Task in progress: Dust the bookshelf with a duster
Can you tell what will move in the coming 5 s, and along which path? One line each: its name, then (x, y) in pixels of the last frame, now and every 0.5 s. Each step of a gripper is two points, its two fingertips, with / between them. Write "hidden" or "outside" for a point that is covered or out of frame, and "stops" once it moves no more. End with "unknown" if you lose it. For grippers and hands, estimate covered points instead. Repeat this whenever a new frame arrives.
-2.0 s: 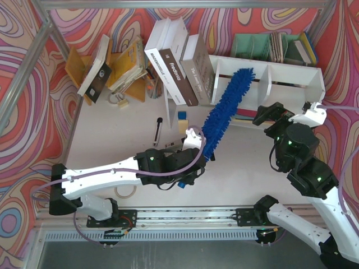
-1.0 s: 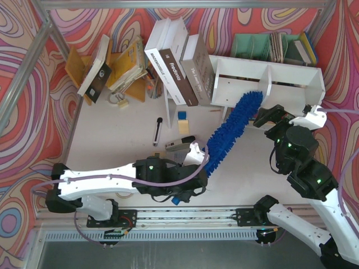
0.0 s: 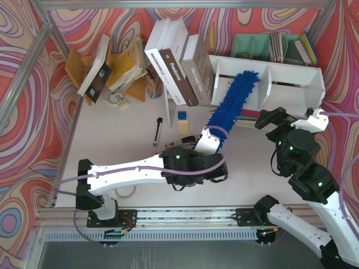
blue fluffy duster: (225, 122) (212, 119) (213, 126) (218, 125) (229, 128) (221, 126) (231, 122) (232, 108) (258, 109) (267, 128) (271, 117)
robot's left gripper: (193, 169)/(199, 172) (183, 175)/(190, 177) (186, 178)/(192, 180) (193, 179)/(198, 182) (196, 177)/(201, 180) (187, 175)/(192, 178) (199, 173)/(205, 176) (197, 165)/(202, 168) (222, 161)/(228, 165) (227, 174)/(232, 179) (229, 162)/(234, 166)
robot's right gripper: (263, 111)/(284, 122) (261, 111)/(282, 122) (261, 112)/(282, 123) (261, 112)/(281, 123) (260, 112)/(280, 123) (259, 113)/(279, 123) (261, 112)/(282, 123) (274, 103)/(296, 114) (283, 86)/(306, 99) (280, 88)/(304, 101) (278, 91)/(301, 103)

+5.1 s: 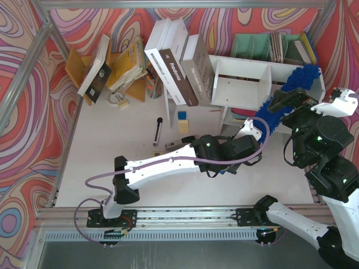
blue fluffy duster: (272, 112) (271, 123) (270, 118) (267, 132) (264, 139) (270, 126) (270, 123) (271, 124) (269, 129) (268, 133) (265, 118)
robot's left gripper: (230, 160)/(236, 164) (231, 166)/(236, 171) (231, 160)/(236, 165) (224, 172)/(228, 176) (219, 175)/(223, 180) (226, 164)/(231, 169) (229, 162)/(234, 167) (227, 165)/(232, 170) (226, 169)/(230, 173) (223, 172)/(227, 176) (222, 163)/(227, 168)
robot's right gripper: (278, 91)/(301, 104) (278, 92)/(302, 105) (278, 93)/(302, 105) (277, 95)/(300, 107) (277, 96)/(300, 108) (279, 98)/(301, 110) (278, 99)/(301, 111) stops

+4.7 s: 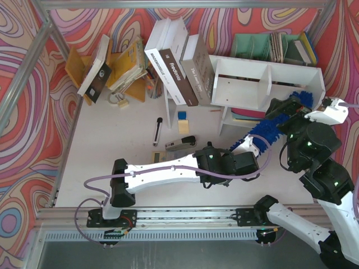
blue fluffy duster: (266, 132) (264, 107) (256, 111) (267, 120) (262, 124) (258, 126) (256, 126) (258, 123) (265, 124) (259, 122) (256, 124)
robot's left gripper: (222, 170)/(226, 175) (219, 160)/(224, 164) (216, 164)/(221, 168) (228, 167)/(233, 172) (218, 168)/(223, 171) (219, 170)/(224, 174) (219, 173)/(224, 177) (215, 168)/(221, 172) (227, 169)/(232, 173) (222, 168)/(227, 171) (219, 169)/(224, 173)
robot's right gripper: (275, 100)/(297, 112) (278, 100)/(300, 113) (277, 101)/(299, 113) (276, 102)/(299, 114) (275, 103)/(297, 116) (275, 103)/(297, 116) (277, 104)/(298, 116) (277, 104)/(298, 116) (278, 104)/(300, 117) (276, 106)/(298, 118) (281, 107)/(303, 120)

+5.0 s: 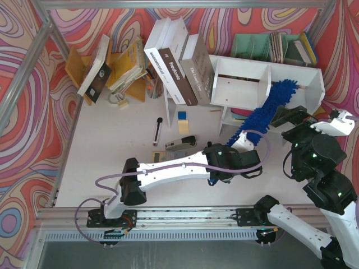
blue fluffy duster: (256, 124) (248, 133) (241, 144) (243, 155) (237, 151) (228, 140) (235, 136) (252, 140) (240, 135) (258, 141) (252, 146)
robot's left gripper: (218, 169)/(223, 173) (208, 174)/(213, 179) (194, 180)/(199, 185) (197, 190)/(201, 195) (192, 186)/(196, 191) (189, 177)/(193, 181) (204, 173)/(209, 177) (214, 174)/(219, 178) (197, 169)/(201, 173) (218, 174)/(223, 178) (210, 177)/(213, 181)
robot's right gripper: (281, 107)/(303, 120) (281, 107)/(303, 120) (274, 111)/(297, 121) (271, 114)/(295, 122) (272, 114)/(295, 122) (273, 115)/(297, 123) stops

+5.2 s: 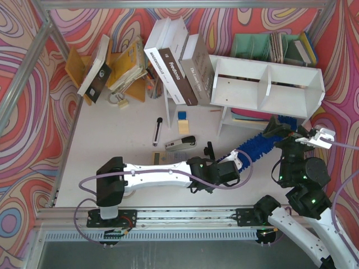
blue fluffy duster: (253, 151) (256, 148) (256, 149) (241, 140) (227, 134) (225, 132) (225, 131) (228, 132) (224, 132) (219, 136) (231, 143)
robot's left gripper: (208, 179)/(212, 184) (212, 173)/(216, 177) (212, 178)/(215, 183) (211, 173)/(215, 178) (191, 170)/(196, 173) (205, 168)/(210, 171) (194, 167)/(200, 170) (199, 171)/(204, 174) (192, 170)/(197, 173) (189, 174)/(193, 177) (195, 176)/(200, 180)

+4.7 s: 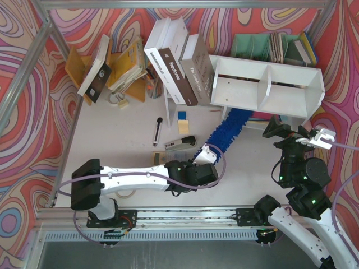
blue fluffy duster: (221, 141) (239, 145) (255, 151) (236, 152) (230, 158) (227, 166) (215, 153) (217, 147) (239, 149) (252, 151) (252, 152)
robot's left gripper: (191, 176)/(195, 180) (203, 177)/(207, 181) (213, 182)/(216, 186) (194, 183)/(197, 187) (183, 188)/(187, 193) (183, 191)/(186, 196) (182, 182)/(186, 186) (181, 179)/(185, 182) (206, 176)/(210, 180) (202, 184)/(206, 188) (211, 178)/(214, 182)

